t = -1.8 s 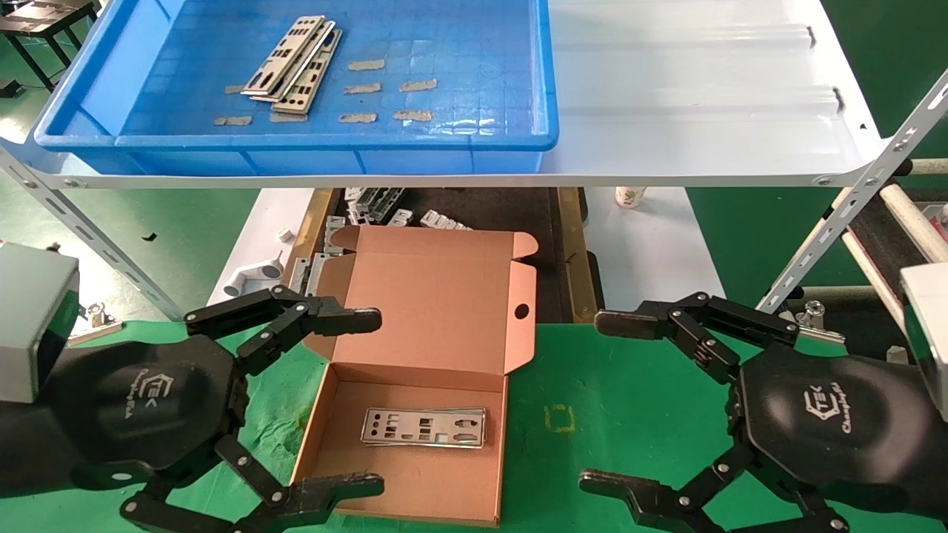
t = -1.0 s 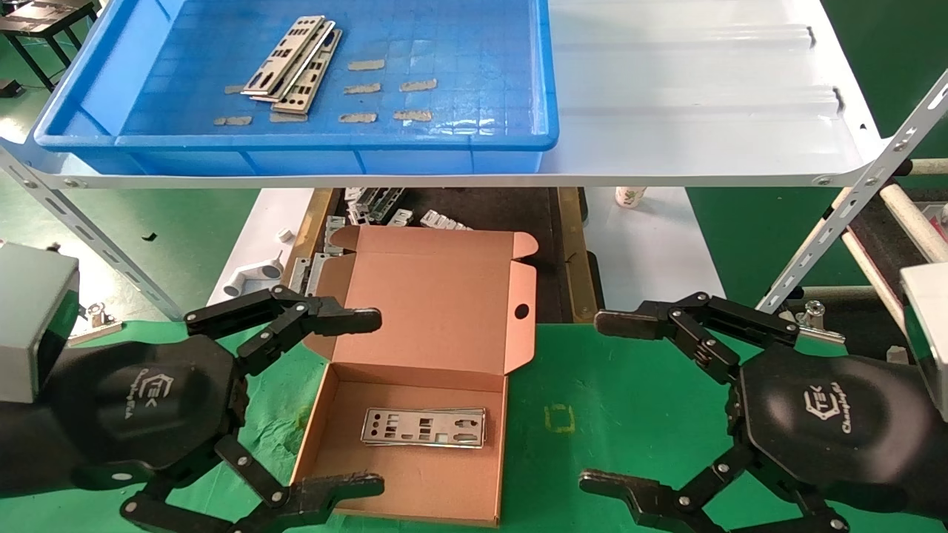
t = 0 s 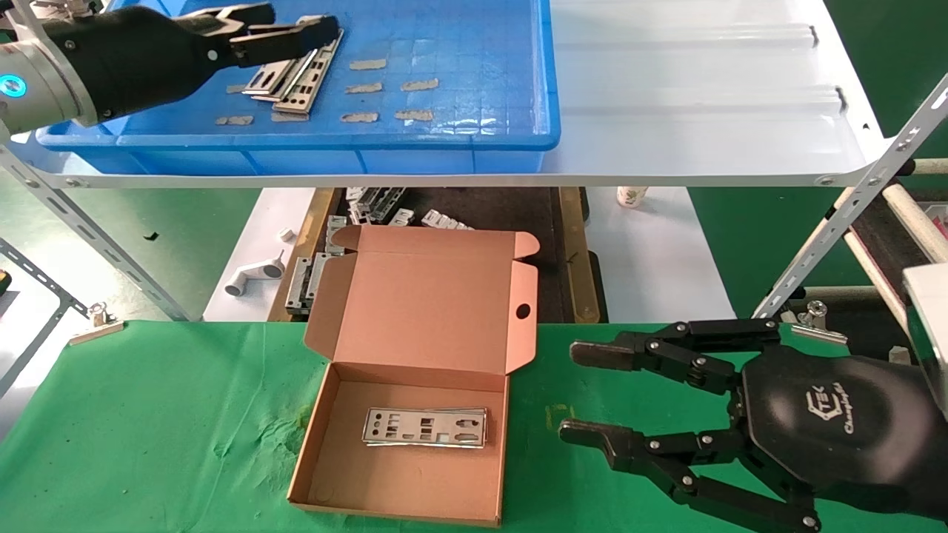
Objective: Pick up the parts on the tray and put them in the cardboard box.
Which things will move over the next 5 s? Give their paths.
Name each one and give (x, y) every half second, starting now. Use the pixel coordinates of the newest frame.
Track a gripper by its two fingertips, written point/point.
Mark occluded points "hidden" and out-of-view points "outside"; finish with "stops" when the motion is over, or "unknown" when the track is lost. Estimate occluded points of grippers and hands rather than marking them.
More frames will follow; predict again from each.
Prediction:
silver metal I/O shield plate: (284, 56) (284, 56) (284, 56) (284, 56) (284, 56) (284, 56) (276, 34) (296, 14) (388, 171) (422, 376) (417, 435)
left gripper: (329, 21)/(338, 30) (307, 36)/(311, 43) (291, 48)/(292, 54) (298, 50)/(298, 56) (298, 56)/(294, 65) (297, 59)/(293, 67) (289, 37)/(288, 44) (311, 12)/(313, 20) (372, 153)/(373, 191) (402, 350)/(395, 402) (410, 411)/(401, 456)
right gripper: (570, 352)/(560, 431) (566, 370)/(561, 411) (563, 383)/(561, 395) stops

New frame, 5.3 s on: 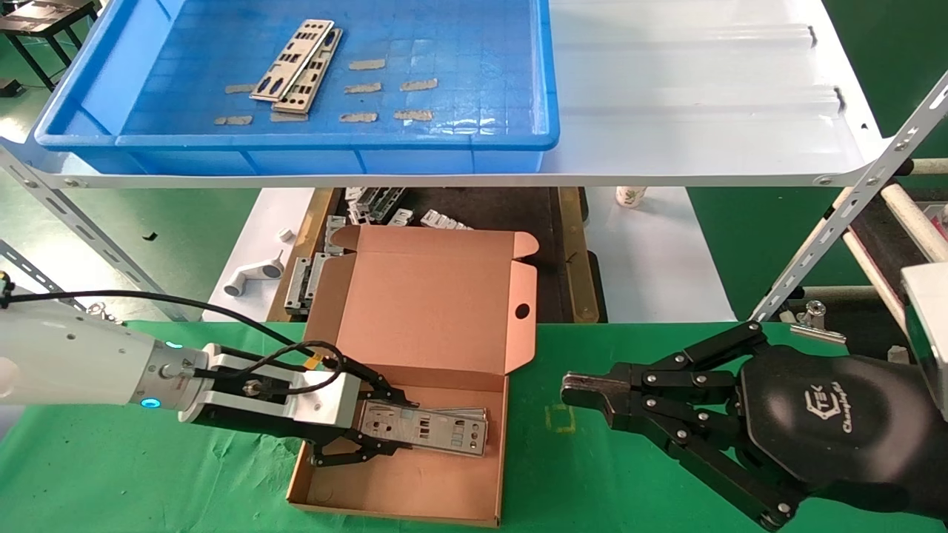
left gripper: (416, 406)/(410, 449) (414, 383)/(408, 439) (407, 358)/(397, 443) (407, 337)/(408, 433) (407, 315)/(418, 424) (398, 314)/(408, 444) (387, 318)/(392, 471) (378, 321)/(380, 492) (379, 319)/(382, 487) stops
right gripper: (563, 383)/(561, 395) (563, 383)/(561, 395) (563, 383)/(561, 395) (570, 363)/(563, 421) (576, 343)/(564, 446) (584, 334)/(569, 460) (591, 327)/(576, 471) (597, 321)/(581, 480) stops

